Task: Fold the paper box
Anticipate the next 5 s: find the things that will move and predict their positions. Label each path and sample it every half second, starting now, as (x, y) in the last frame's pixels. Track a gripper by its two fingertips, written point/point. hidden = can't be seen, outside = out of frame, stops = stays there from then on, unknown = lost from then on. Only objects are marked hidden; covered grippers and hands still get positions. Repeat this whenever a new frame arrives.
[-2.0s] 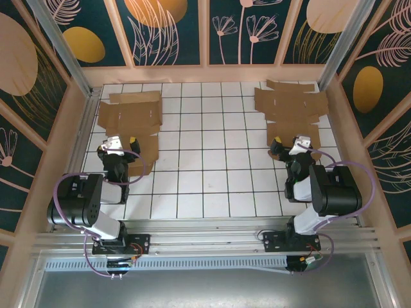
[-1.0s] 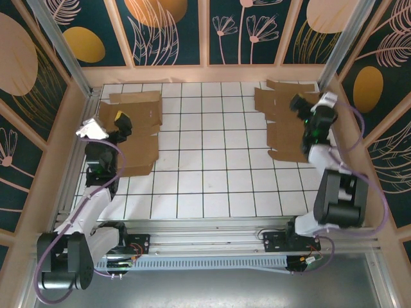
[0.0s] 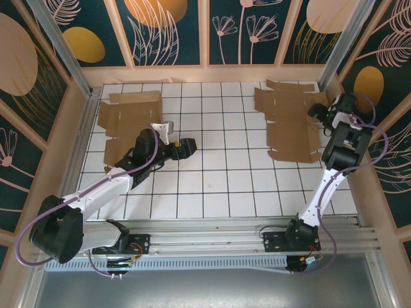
brown cardboard box blank: (292, 120) (271, 118) (251, 115) (237, 112) (233, 107) (229, 102) (224, 99) (223, 106) (223, 119) (225, 125) (216, 131)
robot's left gripper: (178, 143)/(195, 142) (180, 142)/(197, 141) (179, 129)/(198, 126) (176, 118)/(189, 111) (187, 119)/(196, 113) (195, 109)/(197, 104) (200, 96)/(198, 94) (198, 100)/(198, 100) (197, 107)/(197, 107) (199, 111)/(200, 111) (189, 112)/(197, 121)
robot's right gripper: (312, 112)/(327, 123) (310, 116)/(316, 120) (287, 111)/(287, 111) (254, 108)/(254, 108) (248, 103)/(248, 103) (248, 94)/(248, 94) (245, 93)/(245, 93) (248, 101)/(256, 104) (249, 94)/(269, 78) (230, 95)/(234, 78) (226, 95)/(226, 93)

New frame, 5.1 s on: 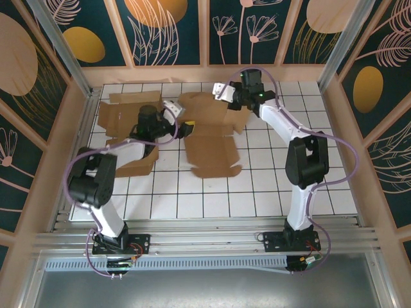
brown cardboard box blank: (214, 132) (208, 143) (211, 147) (207, 149) (203, 150) (204, 151) (204, 154) (201, 163) (199, 173) (198, 178) (201, 176)
robot's left gripper: (183, 111)/(194, 122) (161, 114)/(179, 118) (182, 112)/(195, 124) (192, 108)/(194, 110) (193, 117)/(193, 117) (195, 116)/(195, 116) (197, 117)/(197, 117) (186, 122)/(197, 133) (172, 125)/(183, 126) (165, 173)/(179, 171) (166, 173)/(179, 170)
robot's right gripper: (223, 96)/(223, 95) (219, 108)/(219, 107) (221, 112)/(221, 111) (220, 114)/(220, 112) (215, 108)/(230, 91) (215, 115)/(225, 112) (213, 119)/(221, 117) (211, 124)/(219, 121) (209, 128)/(218, 126) (215, 137)/(229, 127) (214, 142)/(223, 136)

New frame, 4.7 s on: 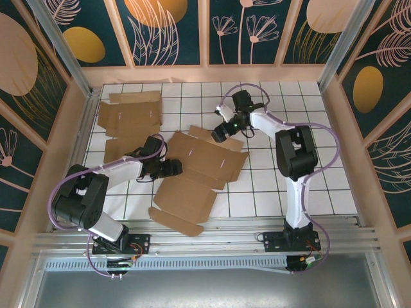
brown cardboard box blank: (198, 178) (203, 175) (207, 173) (209, 165) (209, 153) (212, 142) (215, 138) (215, 139) (216, 141) (217, 144) (218, 148)
robot's left gripper: (166, 173)/(180, 170) (166, 173)/(178, 171) (176, 171)/(178, 170) (189, 161)/(189, 161) (193, 141)/(194, 141) (195, 133)/(203, 135) (164, 109)/(177, 114) (180, 99)/(187, 108) (191, 116)/(192, 117) (198, 120)/(198, 120) (203, 126)/(203, 126)
robot's right gripper: (214, 137)/(227, 127) (215, 142)/(220, 138) (221, 134)/(222, 133) (219, 124)/(220, 124) (218, 115)/(218, 115) (221, 116)/(221, 116) (224, 115)/(224, 115) (223, 117)/(223, 116) (223, 118)/(223, 118) (223, 118)/(223, 118) (217, 134)/(223, 122)

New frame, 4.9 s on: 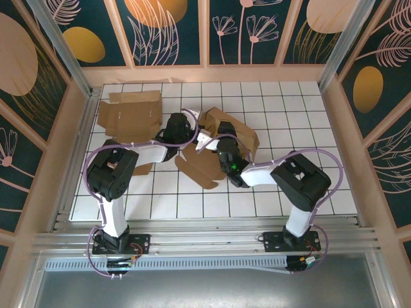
robot's left gripper: (203, 126)/(203, 126) (205, 124)/(205, 124) (206, 125)/(206, 125) (207, 125)/(207, 125) (212, 129)/(218, 134) (204, 123)/(216, 136) (196, 118)/(204, 129) (215, 119)/(220, 131) (223, 123)/(227, 129) (227, 123)/(231, 130) (232, 122)/(235, 128)
robot's right gripper: (219, 130)/(223, 121) (216, 107)/(235, 91) (230, 111)/(242, 113) (229, 121)/(239, 124) stops

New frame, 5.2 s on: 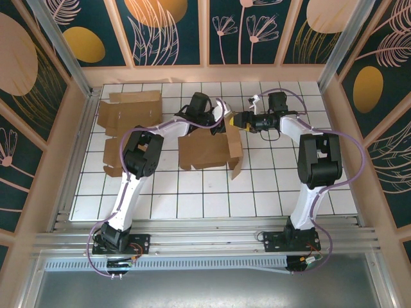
brown cardboard box blank: (211, 145) (215, 147) (220, 145) (221, 143) (223, 141) (223, 140) (223, 140) (223, 140) (225, 142) (228, 144) (229, 144)
robot's left gripper: (231, 122)/(232, 126) (219, 124)/(223, 128) (221, 123)/(221, 123) (226, 117)/(228, 119) (223, 117)/(225, 118) (210, 113)/(220, 117) (219, 83)/(231, 87) (223, 104)/(233, 105) (222, 112)/(229, 112) (211, 114)/(222, 115) (200, 100)/(213, 96)
robot's right gripper: (230, 123)/(237, 126) (230, 121)/(238, 125) (231, 120)/(239, 124) (230, 121)/(239, 124) (232, 117)/(241, 121) (239, 110)/(252, 116) (251, 119)/(261, 134) (249, 123)/(256, 135) (247, 124)/(253, 132) (244, 111)/(250, 116) (244, 111)/(250, 115)

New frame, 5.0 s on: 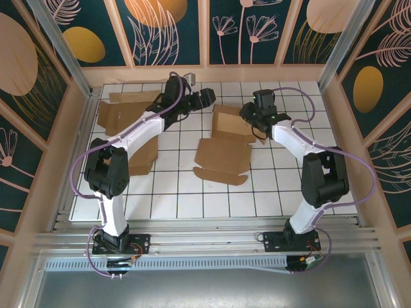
robot's left gripper: (200, 100)/(213, 95) (206, 115)/(214, 111) (207, 115)/(213, 111) (206, 114)/(213, 111) (206, 113)/(213, 110) (206, 112)/(212, 110) (209, 113)/(215, 111) stops
robot's right gripper: (244, 111)/(250, 115) (239, 114)/(245, 118) (242, 111)/(252, 118) (247, 144)/(256, 152) (245, 133)/(252, 139) (238, 129)/(245, 132) (227, 129)/(234, 132) (247, 120)/(261, 123) (259, 129)/(273, 130) (256, 128)/(258, 129) (252, 125)/(253, 126)

